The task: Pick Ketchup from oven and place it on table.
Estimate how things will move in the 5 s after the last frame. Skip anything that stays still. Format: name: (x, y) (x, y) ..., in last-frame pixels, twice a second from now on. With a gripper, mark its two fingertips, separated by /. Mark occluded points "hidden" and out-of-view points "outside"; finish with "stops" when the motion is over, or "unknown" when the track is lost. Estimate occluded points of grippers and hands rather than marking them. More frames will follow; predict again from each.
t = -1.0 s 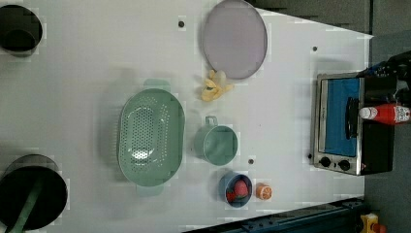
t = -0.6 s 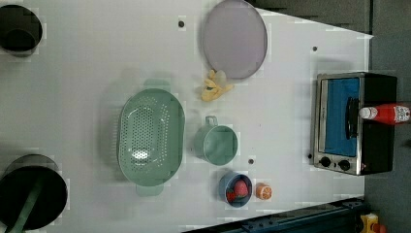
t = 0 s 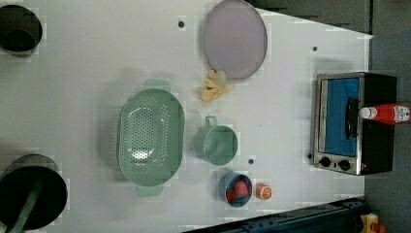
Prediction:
red ketchup bottle: (387, 114) (387, 114) (387, 114) (387, 114) (389, 114) (392, 113) (396, 113) (407, 111) (392, 92) (356, 98) (317, 110)
black robot gripper: outside (405, 100)/(397, 118) outside outside outside outside (405, 104)/(405, 126) outside (390, 70)/(408, 91) (357, 81)/(374, 102) (319, 95)/(334, 116)

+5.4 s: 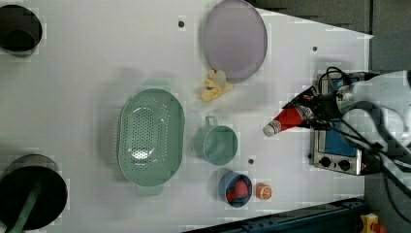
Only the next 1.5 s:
red ketchup bottle: (290, 118) (274, 126) (264, 131) (264, 131)
black robot gripper: (291, 105)/(305, 126) (275, 107)/(290, 130) (294, 92)/(309, 120) (334, 70)/(348, 103)

